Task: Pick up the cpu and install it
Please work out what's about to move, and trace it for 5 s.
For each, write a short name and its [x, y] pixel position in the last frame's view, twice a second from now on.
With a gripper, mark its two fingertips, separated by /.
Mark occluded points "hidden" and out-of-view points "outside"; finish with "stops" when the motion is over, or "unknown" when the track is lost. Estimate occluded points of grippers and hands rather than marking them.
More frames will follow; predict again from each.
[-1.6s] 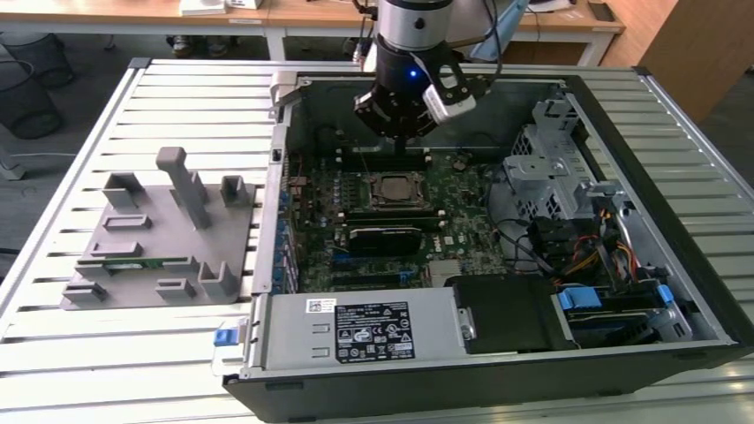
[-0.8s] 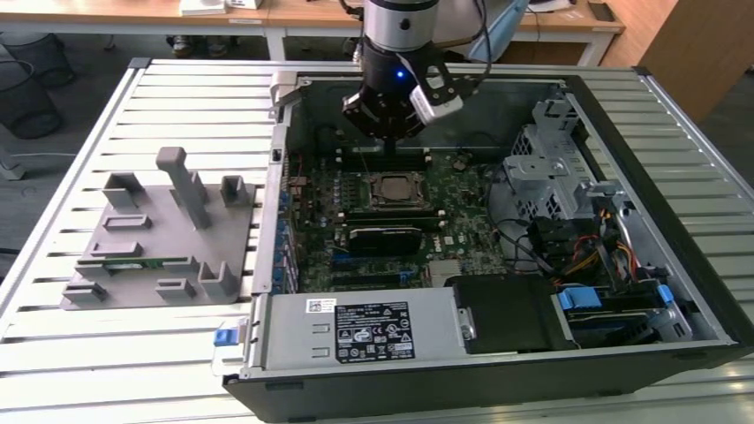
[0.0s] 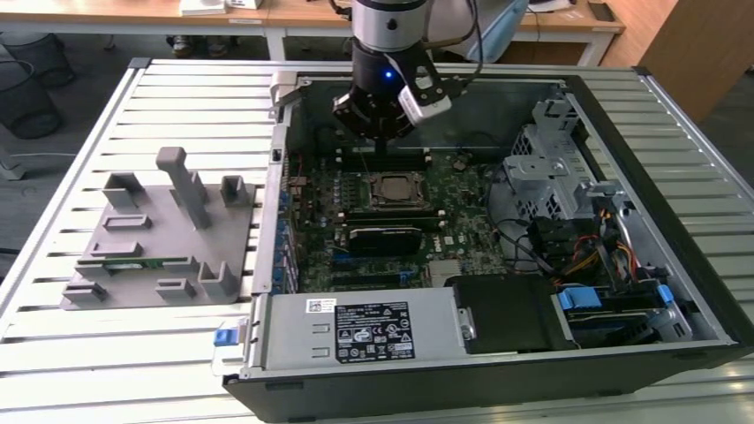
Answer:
gripper: [378, 160]/[377, 160] [368, 160]/[368, 160] [362, 161]/[361, 161] [355, 160]/[355, 160] [352, 160]/[351, 160] [350, 157]/[349, 157] [349, 155]/[349, 155] [349, 153]/[348, 153] [350, 151]/[349, 151] [355, 150]/[355, 150] [362, 150]/[362, 150]

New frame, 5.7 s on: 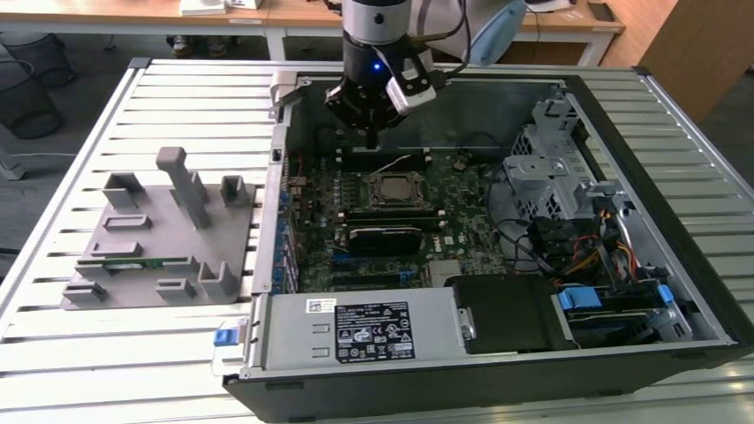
gripper: [370, 150]/[370, 150] [371, 150]/[370, 150] [372, 152]/[372, 152] [374, 154]/[374, 154] [376, 156]/[376, 156] [378, 158]/[378, 158] [380, 160]/[379, 160] [383, 161]/[382, 161] [384, 161]/[384, 161] stops

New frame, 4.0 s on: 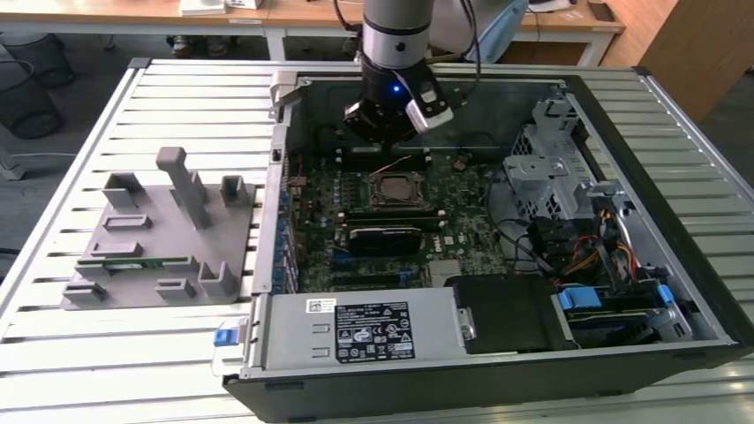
gripper: [384, 161]/[384, 161] [387, 161]/[386, 161] [390, 162]/[389, 162] [393, 161]/[392, 161] [395, 161]/[394, 161] [395, 162]/[395, 162] [397, 162]/[396, 162] [397, 164]/[397, 164] stops

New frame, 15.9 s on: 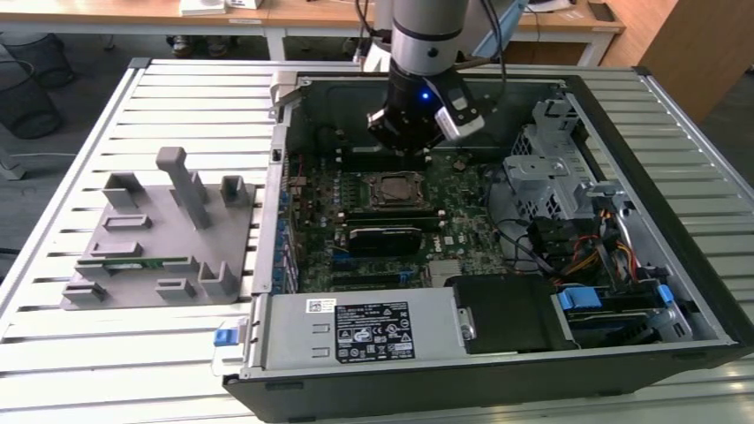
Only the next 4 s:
gripper: [405, 169]/[405, 169] [406, 172]/[405, 172] [406, 177]/[405, 177] [406, 180]/[406, 180] [407, 178]/[406, 178] [407, 182]/[407, 182] [408, 189]/[407, 189] [407, 192]/[406, 192] [398, 194]/[398, 194]

